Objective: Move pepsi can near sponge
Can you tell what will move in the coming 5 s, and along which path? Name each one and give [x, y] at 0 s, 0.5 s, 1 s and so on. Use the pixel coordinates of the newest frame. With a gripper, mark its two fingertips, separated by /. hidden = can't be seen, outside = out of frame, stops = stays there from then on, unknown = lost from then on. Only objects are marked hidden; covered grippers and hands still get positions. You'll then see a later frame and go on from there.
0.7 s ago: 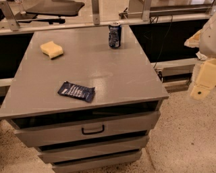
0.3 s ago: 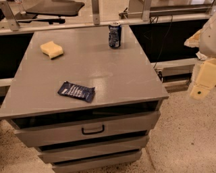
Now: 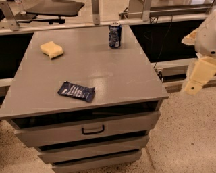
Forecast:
blue pepsi can: [115, 35] [115, 35] [115, 35] [115, 35] [115, 35] [115, 35] [115, 35] [115, 35] [115, 32] [115, 29] [114, 29]
robot gripper: [184, 95]/[182, 41] [161, 77]/[166, 32] [144, 63]/[154, 25] [130, 50]/[143, 19] [120, 43]/[133, 19] [112, 41]/[123, 21] [105, 41]/[114, 23] [103, 39]/[111, 24] [105, 33]/[110, 24] [106, 28]/[109, 22] [105, 28]/[108, 22]

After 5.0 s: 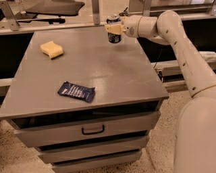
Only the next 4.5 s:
blue pepsi can: [114, 29] [94, 30] [78, 34] [68, 40] [63, 42] [60, 43] [58, 45] stops
yellow sponge: [52, 50] [52, 50] [52, 50] [51, 50] [48, 50] [46, 50] stops
robot gripper: [105, 28]/[108, 22] [85, 28]/[88, 23] [70, 33]/[73, 27] [58, 38]/[62, 32] [52, 40]/[57, 34] [49, 42]/[55, 34] [47, 46]/[56, 32] [64, 41]/[80, 21] [82, 36]/[104, 9] [93, 32]/[120, 2]

